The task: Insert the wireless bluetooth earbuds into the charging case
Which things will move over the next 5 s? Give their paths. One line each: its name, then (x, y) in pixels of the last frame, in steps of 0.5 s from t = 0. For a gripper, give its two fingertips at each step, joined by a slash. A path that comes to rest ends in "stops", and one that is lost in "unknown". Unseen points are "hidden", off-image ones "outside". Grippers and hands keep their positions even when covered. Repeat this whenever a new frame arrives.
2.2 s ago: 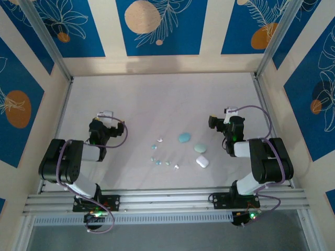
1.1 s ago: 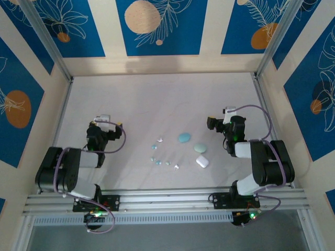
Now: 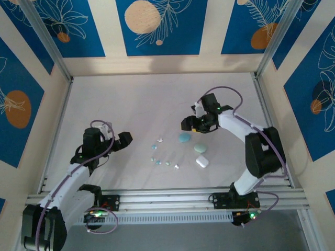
blue charging case: (184, 138) (184, 138) (183, 141) (182, 142) (182, 142) (181, 145) (177, 137) (174, 133) (171, 128) stops
robot's left gripper: (119, 141)/(132, 136) (125, 141)/(137, 137) (127, 141)/(139, 137) (127, 141)/(140, 137) (128, 140)/(140, 137) (129, 140)/(141, 137) (130, 137)/(142, 134) (146, 126)/(154, 126) (166, 130)/(172, 130) (169, 126)/(171, 126) (168, 124)/(169, 123)
robot's right gripper: (183, 128)/(193, 130) (178, 128)/(188, 129) (177, 136)/(186, 136) (176, 139)/(185, 137) (178, 140)/(186, 137) (177, 146)/(185, 143) (179, 146)/(184, 143) (173, 135)/(176, 128) (170, 133)/(172, 126) (169, 134)/(172, 127) (172, 130)/(177, 117)

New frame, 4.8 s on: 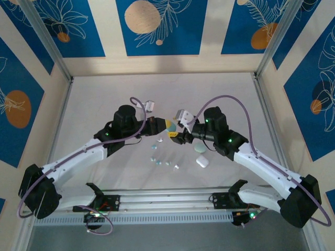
blue charging case: (171, 127) (172, 123) (172, 121) (172, 119) (172, 119) (172, 118) (173, 118) (174, 118) (171, 121) stops
robot's left gripper: (169, 124)/(169, 124) (169, 121)/(170, 120) (169, 118)/(170, 117) (169, 116)/(170, 115) (169, 116)/(170, 115) (169, 116)/(170, 115) (166, 116)/(171, 114) (161, 120)/(165, 134) (167, 118)/(170, 132) (169, 120)/(171, 129) (169, 120)/(171, 127)
robot's right gripper: (169, 132)/(174, 119) (171, 129)/(175, 116) (171, 126)/(175, 115) (171, 124)/(174, 115) (172, 124)/(174, 114) (172, 124)/(174, 114) (173, 121)/(174, 115) (176, 122)/(176, 116) (174, 127)/(173, 120) stops

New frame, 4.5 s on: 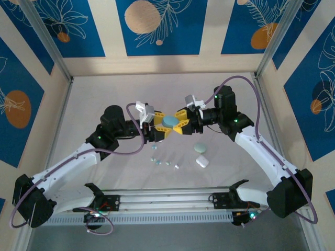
blue charging case: (171, 122) (171, 121) (171, 119) (169, 118) (166, 117) (160, 114) (154, 113) (140, 111) (137, 112) stops
robot's left gripper: (169, 120)/(171, 129) (169, 120)/(171, 127) (169, 119)/(170, 126) (169, 121)/(171, 127) (165, 118)/(167, 124) (157, 115)/(161, 120) (155, 114)/(158, 119) (139, 113)/(143, 118) (135, 114)/(139, 119) stops
robot's right gripper: (173, 127)/(172, 121) (173, 126)/(172, 119) (174, 125)/(173, 116) (173, 115)/(174, 108) (174, 114)/(175, 106) (179, 108)/(184, 105) (173, 116)/(177, 113) (166, 133)/(171, 133) (150, 141)/(155, 139) (149, 144)/(154, 142) (150, 149)/(155, 147)

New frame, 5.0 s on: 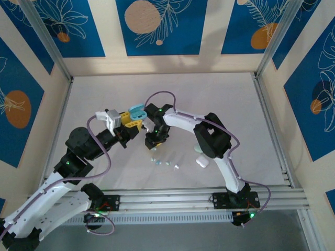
blue earbud: (154, 149) (154, 150) (153, 151) (154, 151) (175, 152) (180, 153) (179, 153) (179, 153) stops
robot's right gripper: (150, 149)/(155, 146) (149, 151)/(154, 148) (150, 151)/(154, 149) (151, 151)/(154, 150) (172, 151)/(176, 150) (175, 152)/(180, 152) (176, 152)/(180, 152) (175, 153)/(181, 151) (175, 153)/(181, 151) (173, 153)/(179, 152) (171, 153)/(177, 150)

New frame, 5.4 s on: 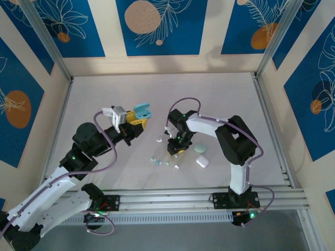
blue earbud: (176, 155) (175, 156) (176, 154) (179, 149) (184, 151) (185, 151) (184, 151) (182, 151) (180, 151) stops
robot's right gripper: (172, 155)/(177, 153) (172, 156)/(177, 155) (172, 156)/(176, 155) (176, 149)/(180, 148) (184, 150)/(188, 150) (183, 151)/(189, 150) (183, 150)/(188, 150) (181, 149)/(185, 149) (176, 147)/(181, 147) (176, 152)/(181, 152) (177, 152)/(183, 152)

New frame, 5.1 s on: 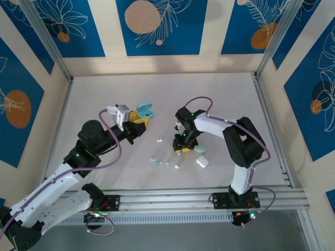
blue charging case: (145, 111) (145, 111) (145, 111) (146, 111) (148, 114) (157, 118) (162, 118) (162, 118) (162, 118) hidden hidden
blue earbud: (179, 152) (179, 153) (178, 153) (179, 152) (187, 141) hidden hidden hidden hidden hidden hidden
robot's left gripper: (144, 114)/(148, 118) (144, 114)/(148, 118) (144, 114)/(148, 118) (144, 114)/(148, 118) (145, 116)/(149, 119) (155, 122)/(159, 126) (160, 119)/(163, 124) stops
robot's right gripper: (177, 151)/(183, 151) (175, 152)/(180, 151) (175, 152)/(180, 152) (177, 151)/(180, 151) (187, 137)/(191, 138) (188, 123)/(192, 124) (170, 122)/(174, 122) (162, 118)/(166, 118) (161, 116)/(164, 116) (159, 120)/(162, 119) (161, 117)/(164, 117)

